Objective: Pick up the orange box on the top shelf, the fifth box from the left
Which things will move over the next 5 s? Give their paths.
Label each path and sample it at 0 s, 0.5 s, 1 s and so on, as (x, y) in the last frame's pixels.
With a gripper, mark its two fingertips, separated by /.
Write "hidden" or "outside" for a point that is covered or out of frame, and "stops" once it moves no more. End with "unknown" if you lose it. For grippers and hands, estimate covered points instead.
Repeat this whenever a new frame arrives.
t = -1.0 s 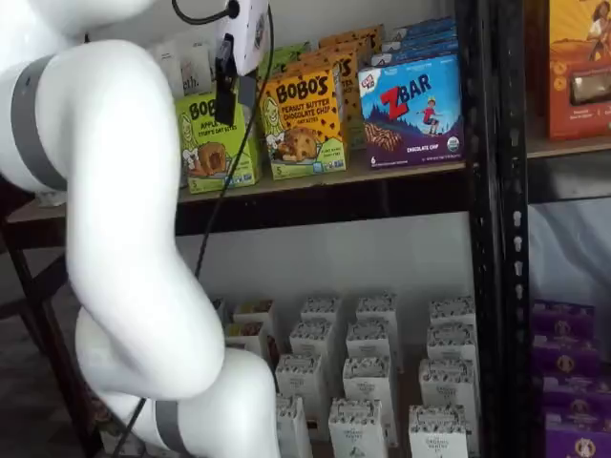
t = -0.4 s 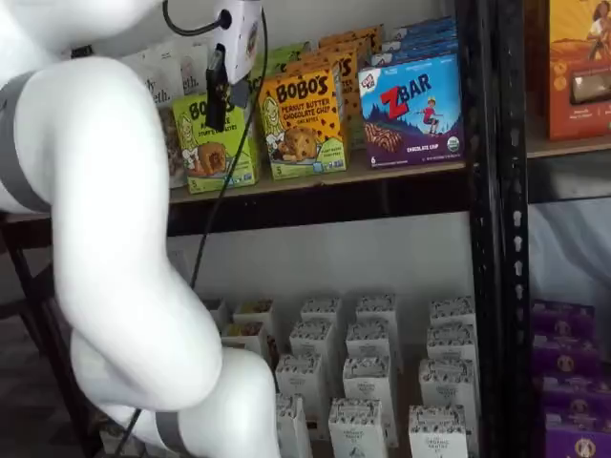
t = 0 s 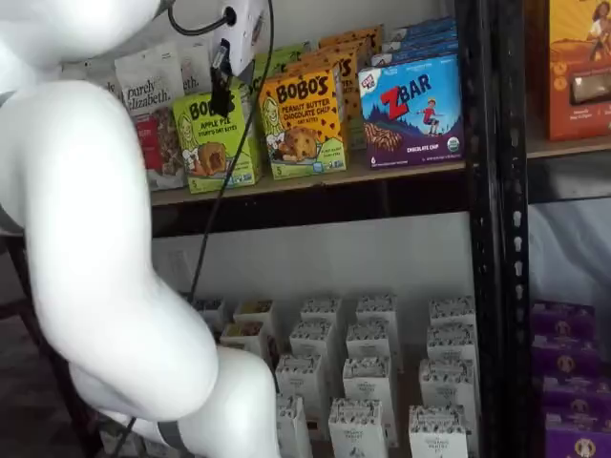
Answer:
gripper: (222, 112)/(244, 83) (239, 91)/(261, 51) (261, 89)/(280, 45) (278, 87)/(294, 44) (287, 93)/(302, 55) (291, 87)/(306, 53) (298, 89)/(312, 60) (303, 93)/(316, 63) (313, 103)/(324, 74) (319, 104)/(329, 79) (316, 105)/(327, 81)

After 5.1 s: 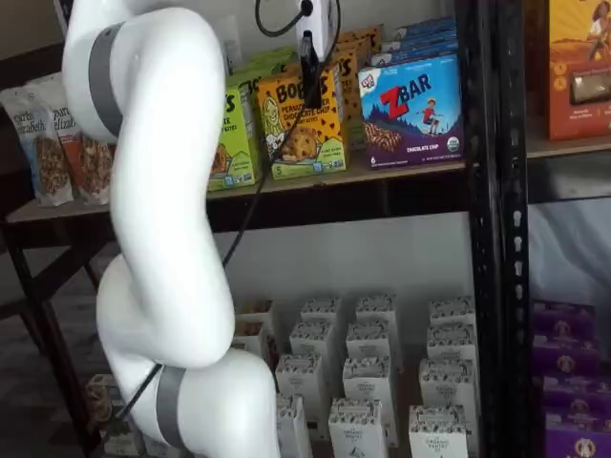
orange Bobo's peanut butter chocolate chip box: (305, 122) (305, 122) (305, 122) (305, 122) (305, 122) (304, 122) (302, 122) (301, 120) (294, 122) (278, 128) (270, 136)
gripper: (315, 105)/(326, 81) (315, 104)/(325, 81) (315, 103)/(323, 85) (316, 103)/(323, 86) (316, 103)/(323, 87) (314, 103)/(321, 87) (314, 102)/(319, 90) (312, 99)/(317, 87) (305, 96)/(310, 85) (285, 100)/(292, 90) (275, 110)/(283, 99)

